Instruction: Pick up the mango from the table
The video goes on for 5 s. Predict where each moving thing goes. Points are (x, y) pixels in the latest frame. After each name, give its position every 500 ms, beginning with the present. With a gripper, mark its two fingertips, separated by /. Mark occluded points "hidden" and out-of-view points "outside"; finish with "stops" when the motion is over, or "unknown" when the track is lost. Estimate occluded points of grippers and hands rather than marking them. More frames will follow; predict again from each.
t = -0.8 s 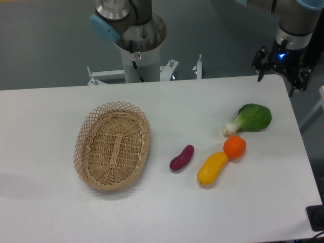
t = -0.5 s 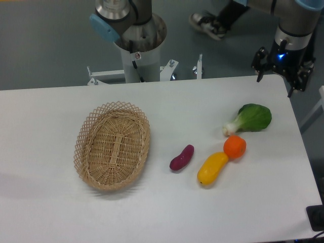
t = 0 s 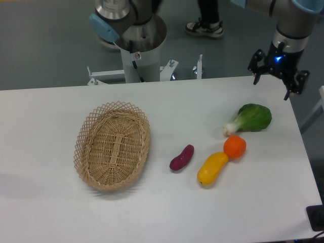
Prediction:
yellow mango: (213, 168) (213, 168) (213, 168) (213, 168) (213, 168) (213, 168) (213, 168) (215, 169) (221, 165) (236, 153) (245, 135)
gripper: (285, 98)/(257, 84) (277, 102)/(249, 88) (246, 123)/(218, 113) (237, 146)/(208, 137) (232, 163)/(204, 154) (226, 173)/(200, 163) (224, 175)/(198, 165) (217, 176)/(205, 171) (222, 175)/(211, 171) (238, 162)/(226, 159) (248, 133)/(236, 128)

